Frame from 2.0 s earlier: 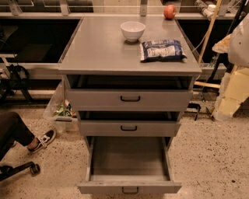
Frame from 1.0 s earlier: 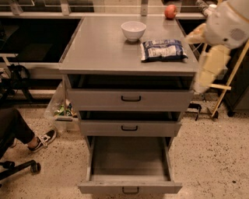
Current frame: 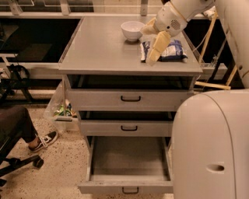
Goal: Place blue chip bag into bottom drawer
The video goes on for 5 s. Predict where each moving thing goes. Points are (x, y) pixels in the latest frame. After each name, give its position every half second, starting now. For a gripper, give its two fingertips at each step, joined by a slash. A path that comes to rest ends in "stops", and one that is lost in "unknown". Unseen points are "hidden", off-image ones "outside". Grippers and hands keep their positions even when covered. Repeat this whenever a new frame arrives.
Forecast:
robot gripper: (149, 64)/(142, 31) (148, 61)/(148, 29) (154, 53)/(165, 24) (176, 45)/(188, 17) (182, 45)/(194, 19) (179, 48)/(190, 25) (176, 52)/(185, 31) (171, 61)/(176, 39) (167, 66)/(171, 44) stops

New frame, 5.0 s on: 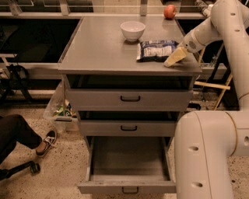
blue chip bag: (158, 51) (157, 51) (155, 51) (155, 52) (156, 53) (156, 53) (155, 53) (161, 56) (167, 59) (208, 46) (226, 40)
robot gripper: (166, 65)/(171, 45) (168, 61)/(171, 48) (170, 58)/(171, 51) (172, 56)/(171, 53) (174, 58)/(174, 55) (174, 58)/(174, 55) (173, 58)/(172, 55) (180, 58)/(180, 55) (188, 58)/(187, 55) (219, 52)/(218, 49) outside

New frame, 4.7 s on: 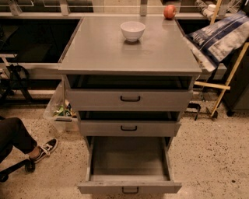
blue chip bag: (220, 40) (229, 41) (231, 86) (228, 141) (223, 173) (206, 157) (190, 141) (179, 133) (185, 122) (188, 119) (193, 119)
robot gripper: outside outside outside outside outside outside (212, 129)/(213, 122) (199, 123)/(200, 117) (204, 114)/(205, 108) (206, 111)/(207, 105) (210, 111)/(211, 106)

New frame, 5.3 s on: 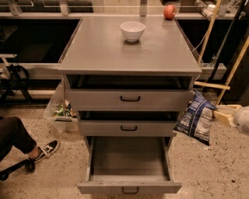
blue chip bag: (196, 119) (193, 121) (182, 133) (172, 138) (161, 141) (156, 147) (154, 150) (148, 160) (144, 162) stops
robot gripper: (213, 113)/(214, 107) (209, 116)/(210, 111) (195, 127)/(196, 124) (184, 131)/(185, 128) (172, 140)/(173, 138) (166, 148)/(167, 145) (164, 150)/(165, 148) (156, 158)/(157, 156) (153, 161)/(154, 159) (152, 162)/(155, 158) (148, 164)/(159, 155)

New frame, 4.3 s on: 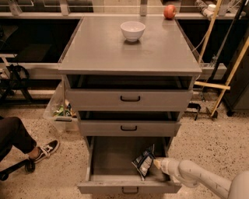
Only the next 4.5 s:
robot gripper: (153, 161)/(154, 159) (149, 163)/(158, 156) (146, 165)/(161, 153) (144, 167)/(165, 152) (143, 168)/(169, 154) (143, 170)/(172, 156) (151, 166)/(189, 164) (166, 164)/(214, 181) (172, 179)/(228, 194) (172, 190)/(233, 197)

